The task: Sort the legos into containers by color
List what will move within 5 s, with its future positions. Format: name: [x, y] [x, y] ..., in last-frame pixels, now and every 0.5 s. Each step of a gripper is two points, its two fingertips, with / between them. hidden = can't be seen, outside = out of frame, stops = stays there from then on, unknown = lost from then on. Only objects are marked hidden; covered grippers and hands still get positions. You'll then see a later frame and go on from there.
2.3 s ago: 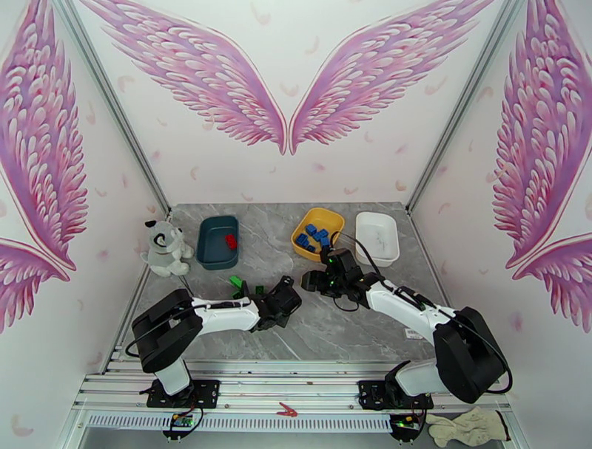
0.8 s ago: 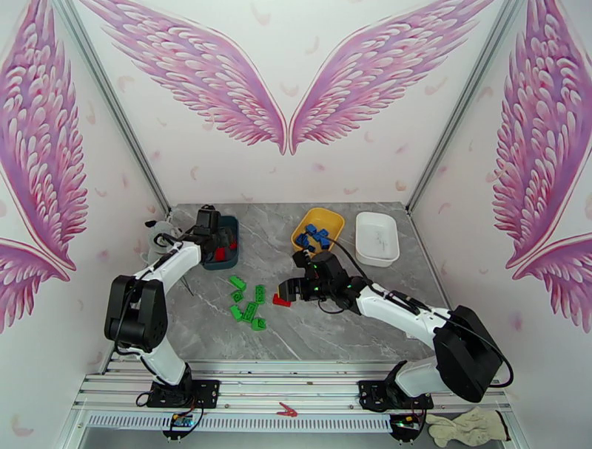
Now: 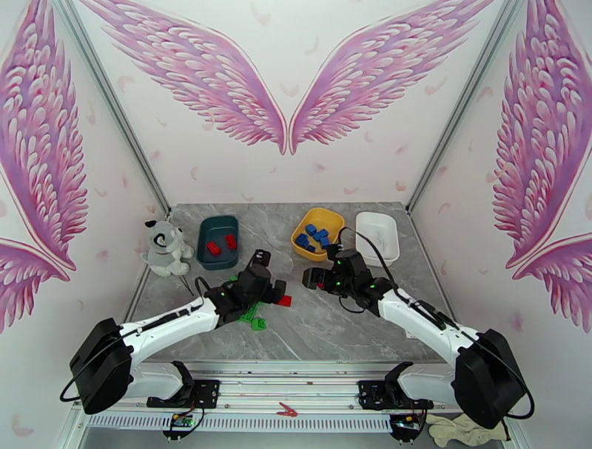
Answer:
long red lego brick: [282, 300] hidden hidden hidden hidden hidden hidden [217, 260] stops
left gripper: [269, 286]/[281, 294] [278, 300]/[291, 314] [281, 300]/[292, 315] [282, 298]/[291, 310] [274, 288]/[284, 298] [258, 268]/[272, 276] [242, 248]/[260, 255] [262, 258]/[279, 265] [292, 281]/[306, 294] [304, 278]/[319, 293] [307, 276]/[317, 287]
right gripper: [304, 283]/[307, 273] [310, 281]/[314, 271] [312, 281]/[315, 271] [312, 281]/[315, 271] [309, 282]/[312, 272] [303, 285]/[306, 274] [297, 288]/[300, 277] [310, 281]/[314, 271] [324, 277]/[329, 267] [330, 277]/[336, 267] [333, 276]/[339, 266]

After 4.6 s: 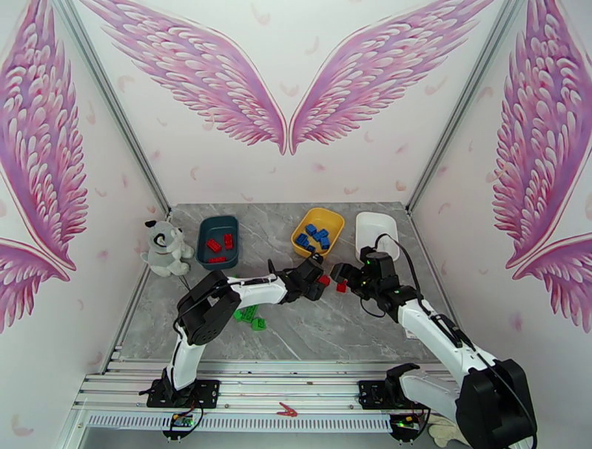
small red lego brick: hidden hidden [290, 267] hidden hidden hidden [227, 250] [227, 250] [227, 250] [227, 250] hidden
left gripper: [306, 275]/[321, 290] [307, 276]/[315, 285] [289, 269]/[296, 276] [232, 251]/[241, 255] [229, 245]/[244, 250] [257, 253]/[275, 262] [296, 274]/[311, 288] [314, 280]/[328, 296] [322, 275]/[332, 286] [322, 274]/[330, 285] [287, 261]/[296, 269]
right gripper: [331, 277]/[338, 267] [333, 276]/[339, 266] [321, 279]/[326, 269] [300, 285]/[303, 274] [300, 285]/[304, 274] [315, 280]/[319, 270] [334, 276]/[340, 266] [339, 276]/[347, 266] [341, 276]/[349, 265] [342, 276]/[350, 265] [321, 282]/[326, 270]

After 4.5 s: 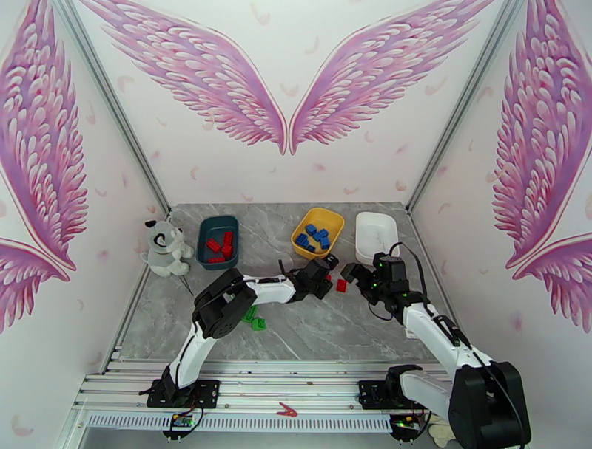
small red lego brick: [326, 277] hidden hidden [220, 256] hidden [217, 256] stops
left gripper: [322, 274]/[330, 285] [287, 261]/[296, 269] [253, 248]/[262, 254] [225, 243]/[238, 248] [233, 244]/[250, 250] [268, 255]/[285, 264] [303, 273]/[319, 286] [331, 287]/[344, 304] [336, 284]/[349, 299] [339, 285]/[349, 296] [328, 284]/[336, 293]
right gripper: [342, 276]/[350, 265] [321, 282]/[326, 270] [299, 287]/[303, 275] [292, 290]/[295, 278] [297, 287]/[300, 275] [314, 279]/[319, 268] [337, 274]/[344, 263] [355, 272]/[364, 261] [361, 273]/[371, 262] [363, 274]/[371, 263] [356, 274]/[363, 263]

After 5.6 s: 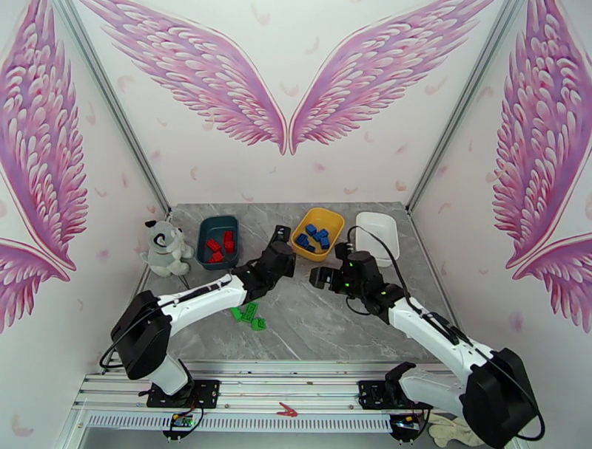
left gripper: [286, 260]/[293, 267] [252, 251]/[261, 257] [218, 242]/[229, 246] [214, 243]/[233, 245] [211, 275]/[229, 275] [210, 291]/[228, 290] [210, 293]/[228, 292] [211, 293]/[229, 292] [212, 292]/[230, 291] [217, 289]/[235, 289] [254, 274]/[273, 278]
right gripper: [311, 282]/[315, 271] [297, 288]/[301, 277] [284, 294]/[287, 283] [279, 301]/[278, 289] [266, 316]/[263, 303] [256, 335]/[252, 321] [257, 340]/[253, 324] [255, 333]/[253, 320] [256, 329]/[253, 318] [276, 304]/[274, 295] [324, 259]/[326, 250]

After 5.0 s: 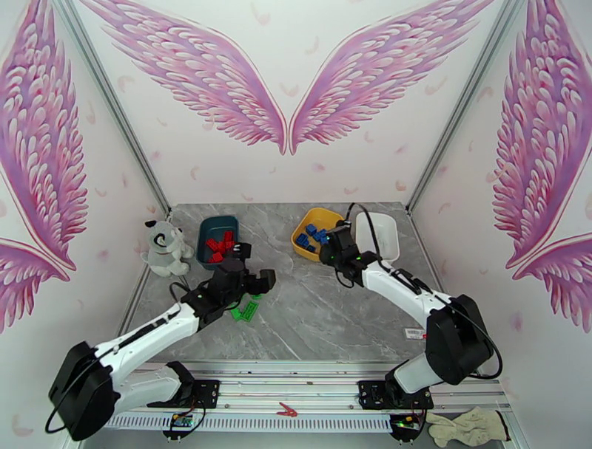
left gripper: [254, 274]/[273, 278] [275, 274]/[291, 284] [236, 268]/[255, 269] [216, 269]/[235, 266] [199, 271]/[216, 267] [191, 270]/[209, 267] [191, 270]/[208, 266] [201, 270]/[219, 267] [219, 271]/[237, 269] [269, 262]/[286, 268] [289, 268]/[305, 278]
right gripper: [324, 259]/[326, 250] [363, 238]/[369, 234] [358, 239]/[372, 233] [301, 258]/[308, 246] [253, 283]/[255, 269] [232, 291]/[235, 277] [232, 290]/[236, 277] [242, 285]/[246, 273] [259, 275]/[262, 266] [320, 245]/[325, 238] [353, 235]/[359, 230]

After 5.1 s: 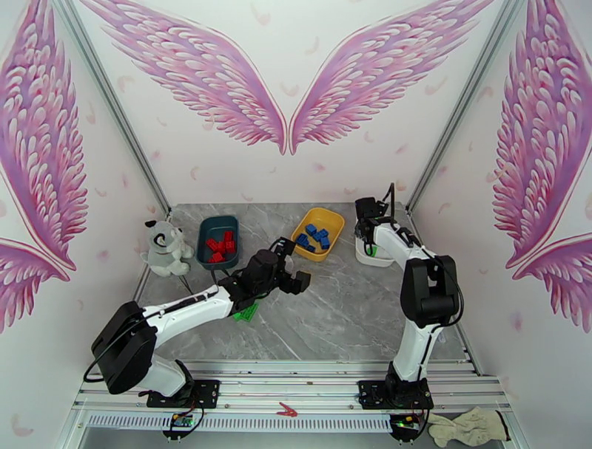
long green lego brick: hidden [258, 289] [258, 289] [258, 289] [258, 289] hidden [309, 260] [343, 249] [364, 246] stops
left gripper: [291, 270]/[307, 281] [248, 257]/[267, 260] [223, 256]/[242, 255] [213, 256]/[232, 254] [214, 257]/[232, 256] [218, 259]/[237, 257] [243, 260]/[262, 263] [292, 271]/[308, 283] [303, 280]/[317, 294] [272, 264]/[289, 273] [244, 260]/[261, 264]
right gripper: [358, 235]/[364, 230] [339, 239]/[352, 232] [283, 268]/[288, 256] [255, 291]/[262, 281] [251, 293]/[263, 286] [257, 294]/[265, 288] [287, 275]/[294, 270] [340, 252]/[348, 247] [358, 240]/[366, 236] [352, 233]/[367, 229] [302, 266]/[311, 258]

